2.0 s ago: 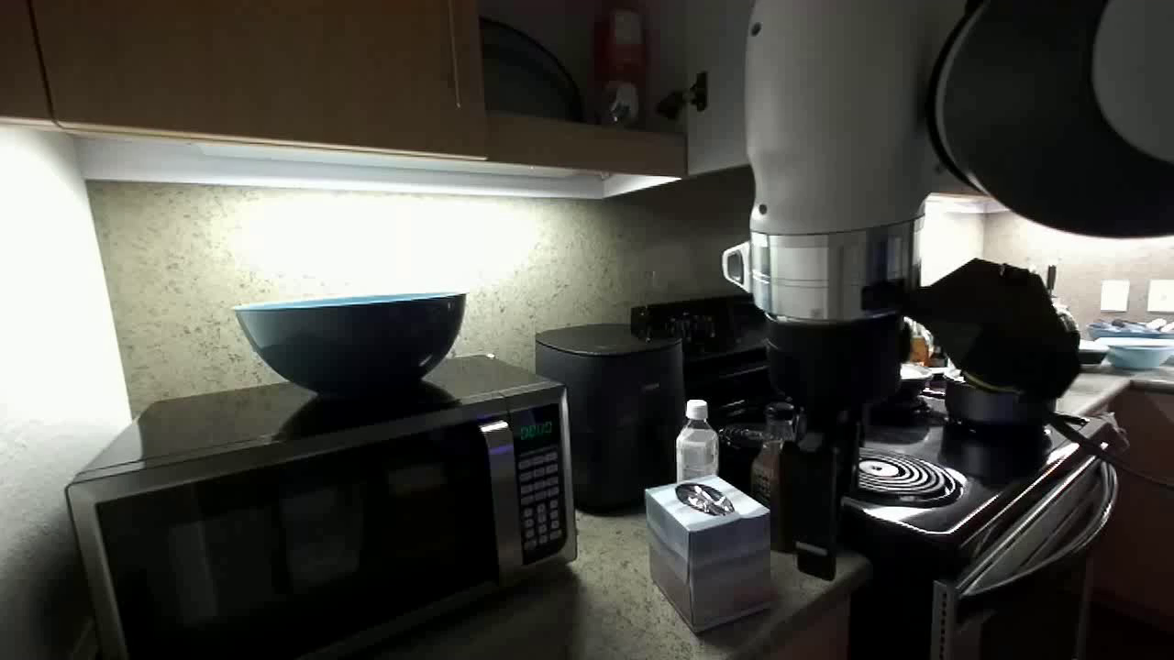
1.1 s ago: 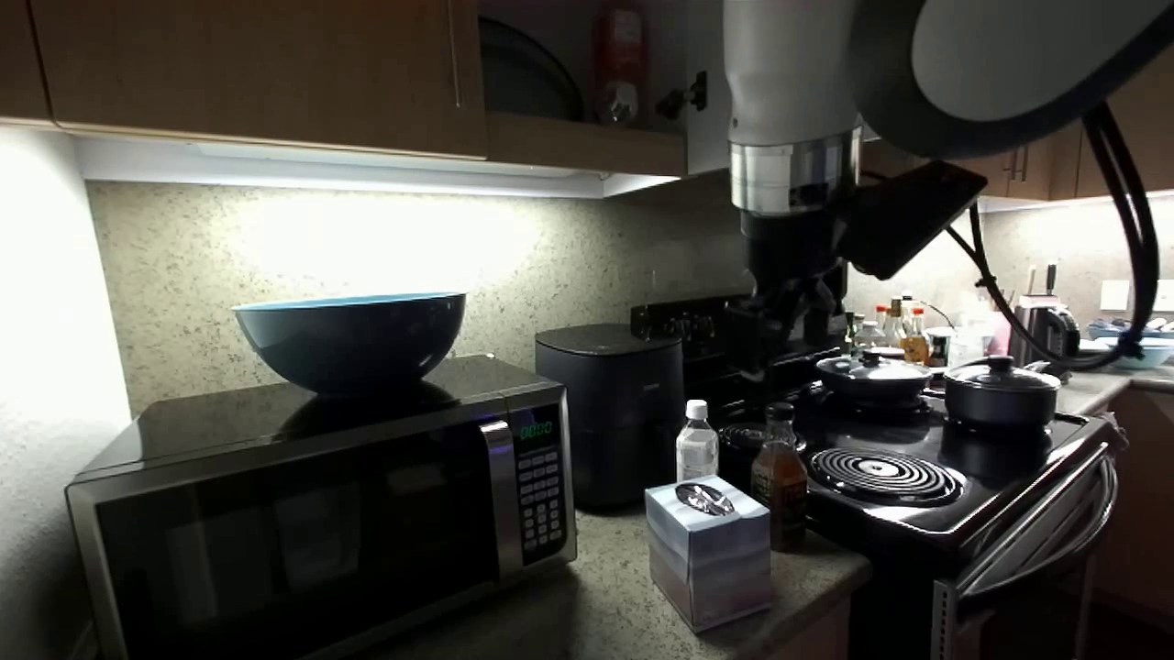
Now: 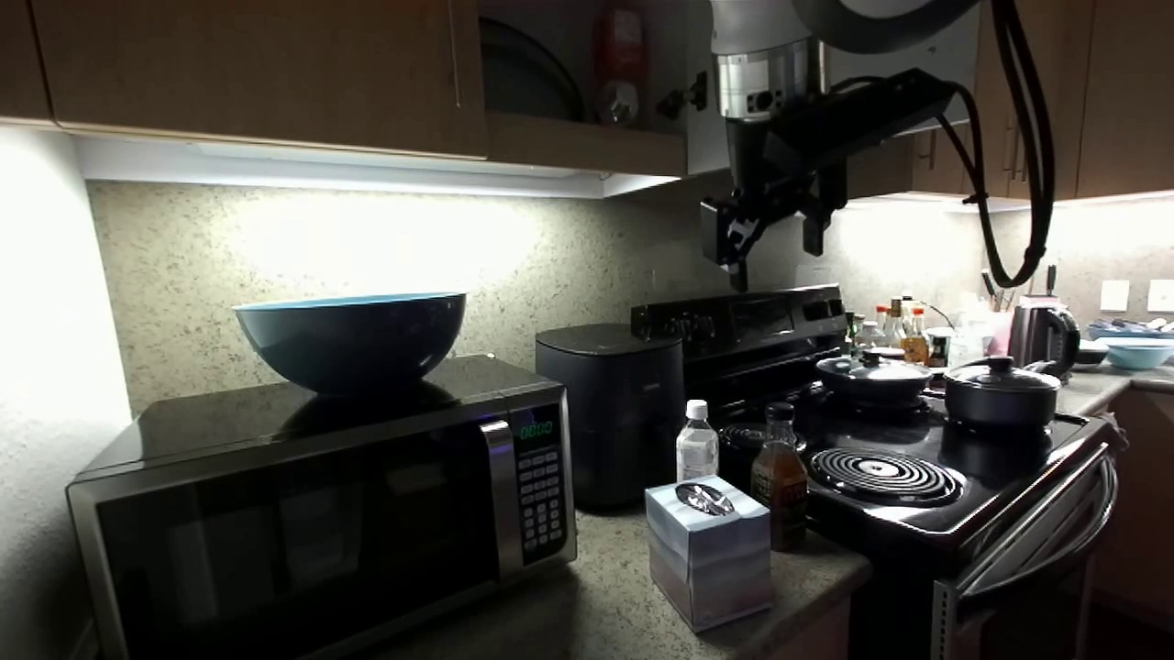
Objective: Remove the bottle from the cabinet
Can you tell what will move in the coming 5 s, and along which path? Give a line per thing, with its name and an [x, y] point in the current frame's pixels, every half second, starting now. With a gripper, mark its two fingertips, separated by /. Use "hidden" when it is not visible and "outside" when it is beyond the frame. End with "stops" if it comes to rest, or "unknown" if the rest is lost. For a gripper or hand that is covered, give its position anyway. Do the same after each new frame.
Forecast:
black two-finger gripper: [739, 292]/[814, 255] [713, 214]/[780, 179] [696, 187]/[756, 151] [683, 152]/[744, 122] [668, 119]/[733, 100] [659, 88]/[725, 78] [634, 67]/[697, 70] [607, 64]/[667, 80] [604, 81]/[665, 97] [605, 102]/[659, 116] [615, 101]/[649, 110]

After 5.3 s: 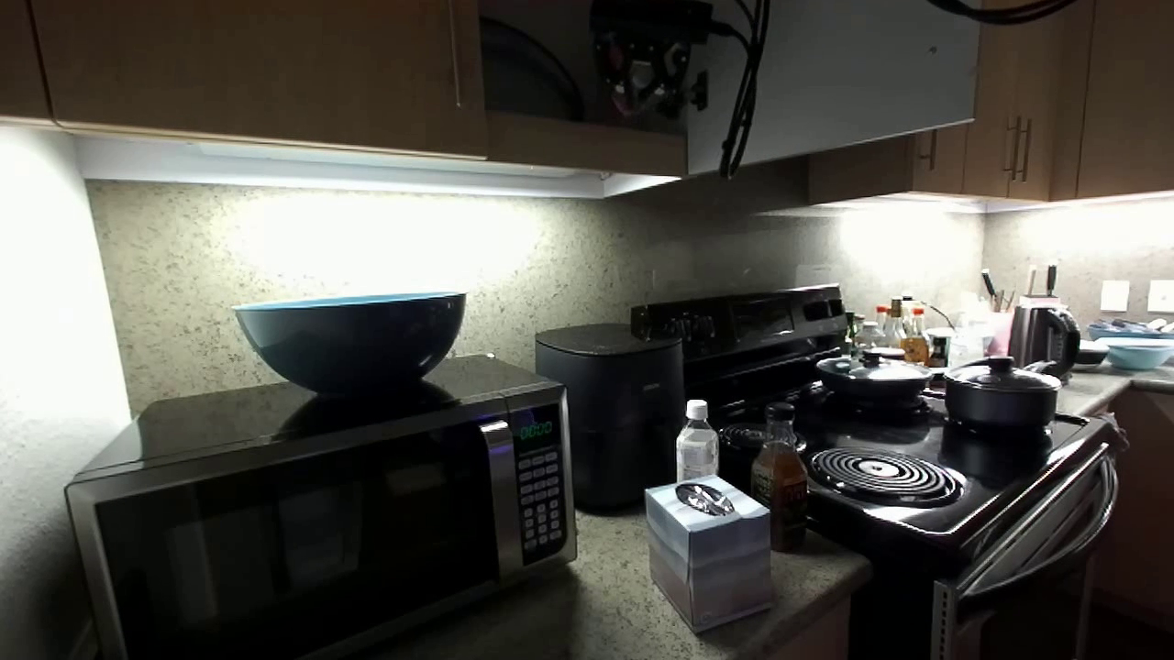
clear water bottle with red label: [635, 94] [650, 64] [655, 61] [581, 63] [522, 67] [488, 80] [482, 123] [475, 166] [546, 215] [576, 277] [607, 340]
black two-finger gripper: [622, 101]/[642, 106] [646, 48]/[661, 40] [651, 49]/[664, 40] [578, 46]/[593, 37] [520, 43]/[536, 34] [490, 49]/[507, 37] [482, 84]/[502, 69] [475, 119]/[496, 100] [551, 153]/[572, 126] [580, 220]/[600, 195] [609, 286]/[627, 264]

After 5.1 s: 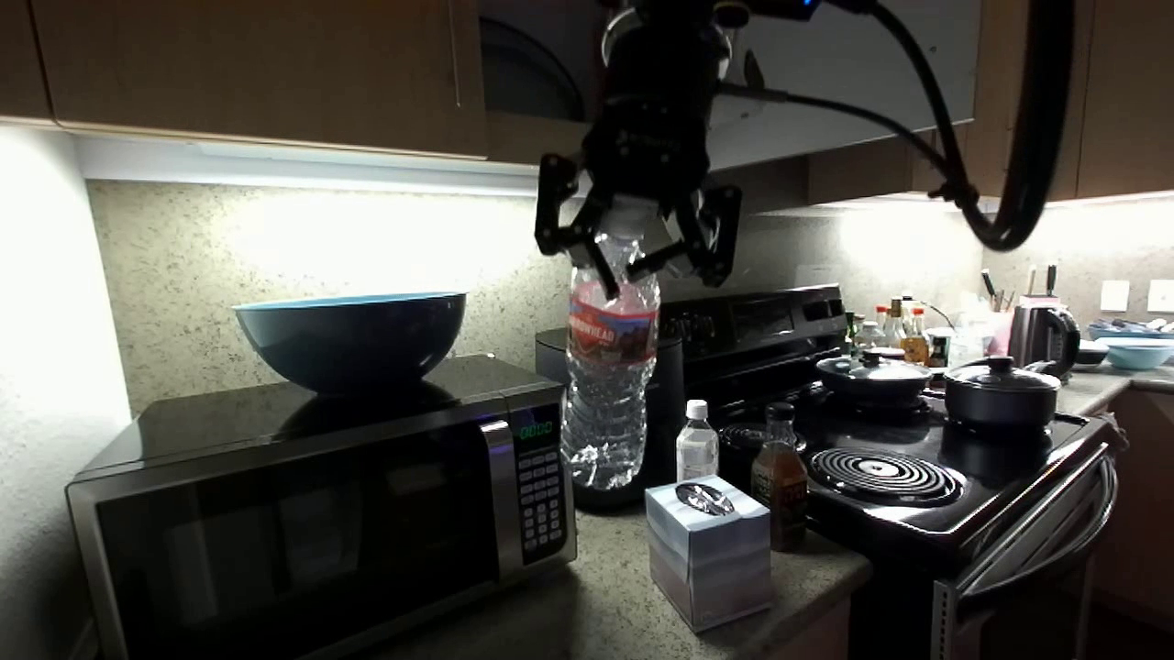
clear water bottle with red label: [611, 348] [616, 398] [621, 448] [621, 489] [618, 526] [614, 558] [614, 572] stops
black two-finger gripper: [613, 295]/[631, 273] [616, 351]/[633, 330] [619, 407]/[634, 386] [614, 453]/[628, 434] [604, 493]/[616, 476] [595, 525]/[606, 511] [595, 533]/[606, 519] [588, 541]/[613, 526] [572, 538]/[627, 537] [564, 525]/[638, 541] [558, 495]/[637, 518]

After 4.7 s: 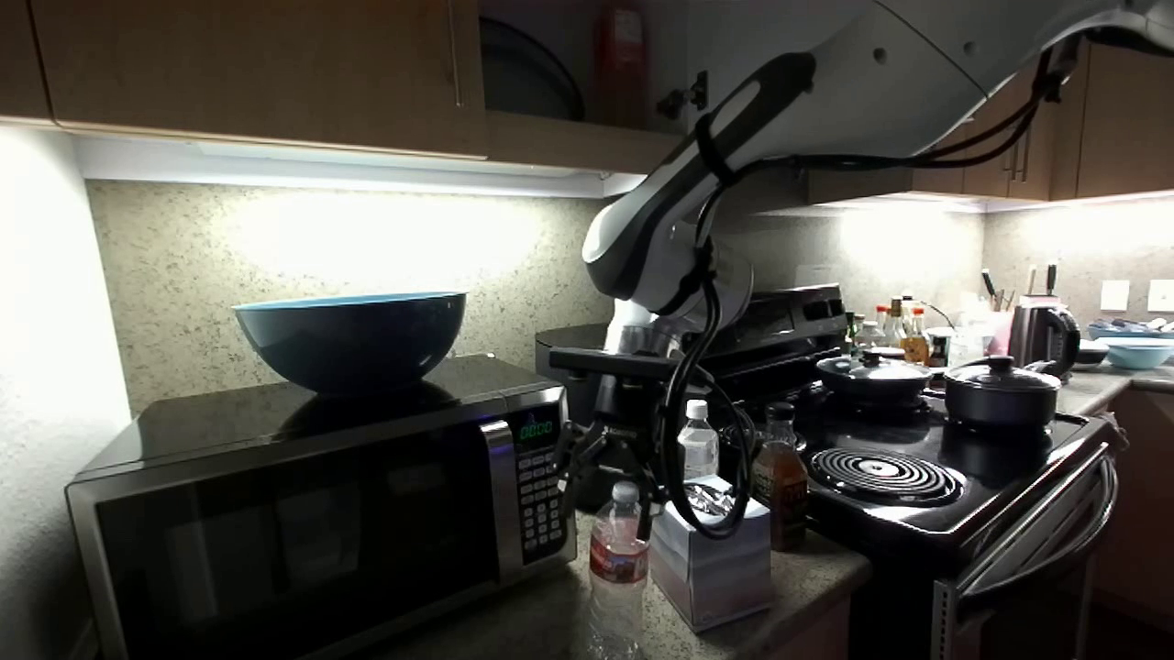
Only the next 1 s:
black two-finger gripper: [563, 519]/[642, 539] [553, 464]/[631, 492] [538, 405]/[617, 439]

